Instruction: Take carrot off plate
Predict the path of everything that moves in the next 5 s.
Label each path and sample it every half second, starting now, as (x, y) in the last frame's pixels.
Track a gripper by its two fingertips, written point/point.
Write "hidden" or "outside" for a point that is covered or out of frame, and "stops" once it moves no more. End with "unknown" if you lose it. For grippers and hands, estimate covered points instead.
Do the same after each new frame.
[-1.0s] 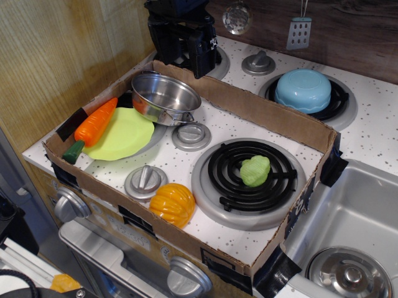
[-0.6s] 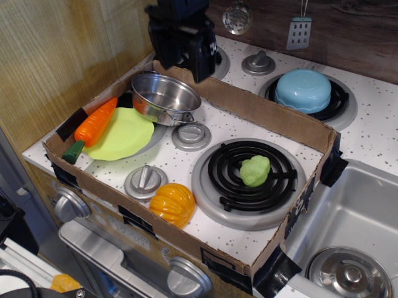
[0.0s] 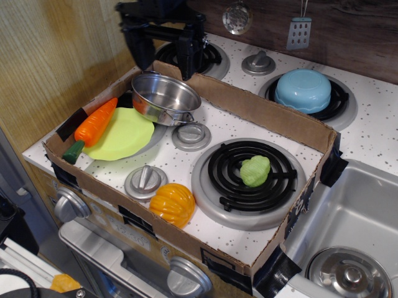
orange toy carrot: (93, 127) (93, 127) (93, 127) (93, 127) (94, 128) (95, 131) (88, 117) (77, 84) (111, 57) (166, 84) (220, 112)
black robot gripper: (144, 69)/(187, 80) (119, 96)/(163, 105) (102, 103)/(143, 114) (85, 110)/(123, 122) (81, 121)/(119, 133) (78, 132)/(116, 145) (74, 119)/(105, 131) (65, 86)/(93, 98) (99, 61)/(127, 73) (155, 88)/(180, 101) (210, 115)/(233, 129)

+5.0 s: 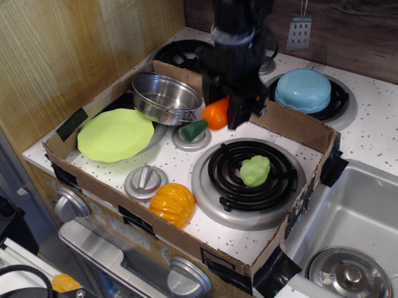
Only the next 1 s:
orange toy carrot: (220, 112) (205, 127) (190, 142)
black robot gripper: (210, 115)/(233, 129) (204, 121)/(233, 140) (199, 128)/(232, 150)

